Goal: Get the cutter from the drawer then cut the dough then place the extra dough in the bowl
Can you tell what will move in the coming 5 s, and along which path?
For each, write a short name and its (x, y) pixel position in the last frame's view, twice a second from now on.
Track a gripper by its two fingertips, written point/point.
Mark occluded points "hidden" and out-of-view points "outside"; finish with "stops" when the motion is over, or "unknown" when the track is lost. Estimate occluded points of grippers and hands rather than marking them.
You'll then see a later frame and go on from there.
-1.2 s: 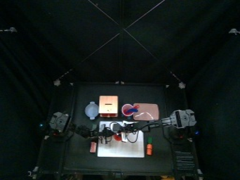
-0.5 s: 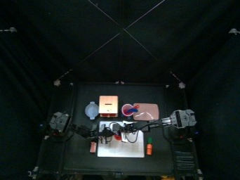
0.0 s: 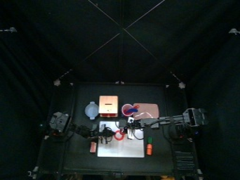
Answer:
red dough ring: (119, 135) (119, 135) (119, 135) (119, 135) (119, 135) (119, 135) (119, 135) (119, 134) (120, 125) (109, 108) (95, 105)
small round dough cutter: (123, 131) (132, 131) stops
left gripper: (115, 134)/(115, 133) (116, 134)/(116, 133) (116, 134)/(116, 132) (117, 134)/(117, 132) (118, 136)/(118, 131) (118, 136)/(118, 132) (117, 136)/(117, 132) (117, 133)/(117, 132) (119, 125)/(119, 123) (108, 106)/(108, 105) (94, 104)/(93, 103)
right gripper: (122, 130)/(122, 132) (130, 129)/(130, 132) (131, 130)/(131, 132) (131, 130)/(131, 132) (128, 127)/(128, 132) (127, 126)/(127, 132) (127, 126)/(127, 132) (128, 126)/(127, 132) (128, 124)/(126, 130) (128, 119)/(126, 126) (124, 117)/(122, 124)

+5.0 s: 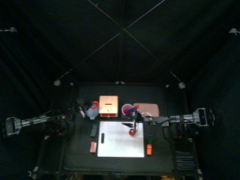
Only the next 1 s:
red dough ring: (94, 105) (91, 109) (90, 109)
left gripper: (93, 104)/(93, 103) (90, 108)/(90, 106) (90, 108)/(90, 107)

